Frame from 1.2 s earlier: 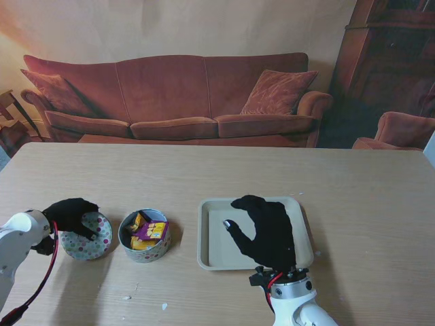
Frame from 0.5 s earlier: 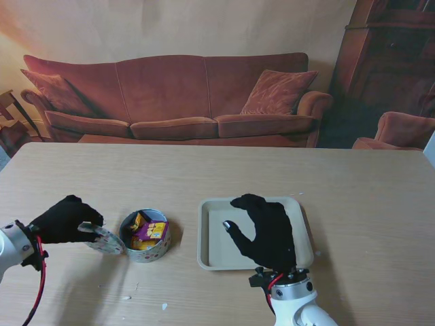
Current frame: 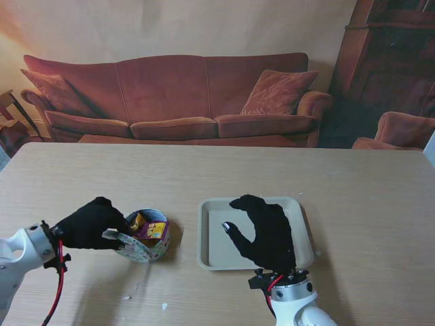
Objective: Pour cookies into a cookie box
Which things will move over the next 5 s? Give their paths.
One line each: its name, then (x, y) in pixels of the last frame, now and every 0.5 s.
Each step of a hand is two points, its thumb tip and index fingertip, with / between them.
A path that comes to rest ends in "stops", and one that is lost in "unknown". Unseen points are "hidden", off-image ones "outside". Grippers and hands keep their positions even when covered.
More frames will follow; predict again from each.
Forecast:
round polka-dot tin lid: (127, 246) (145, 240) (147, 233) (143, 229) stops
left black-gloved robot hand: (122, 247)/(130, 234) (147, 234)/(149, 218) (146, 220)/(141, 208) (138, 215)/(133, 207) (138, 217)/(134, 207) (138, 214)/(136, 200) (141, 219)/(142, 198) (154, 238)/(160, 206) (152, 247)/(161, 219) (152, 247)/(160, 219) (151, 245)/(158, 215)
right black-gloved robot hand: (225, 225)/(230, 204) (221, 228)/(226, 206) (219, 229)/(223, 208) (216, 231)/(221, 210) stops

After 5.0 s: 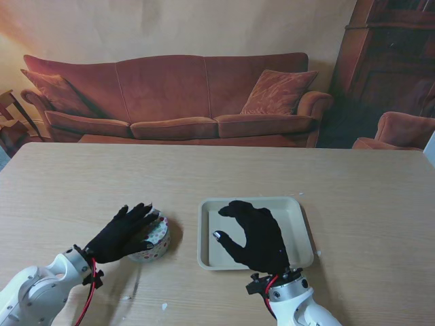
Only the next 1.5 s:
left black-gloved robot hand: (151, 245)/(158, 215) (144, 239)/(151, 206) (150, 249)/(160, 208) (157, 249)/(164, 208)
right black-gloved robot hand: (215, 234)/(219, 213) (215, 234)/(220, 211) (209, 244)/(208, 211) (207, 245)/(207, 204)

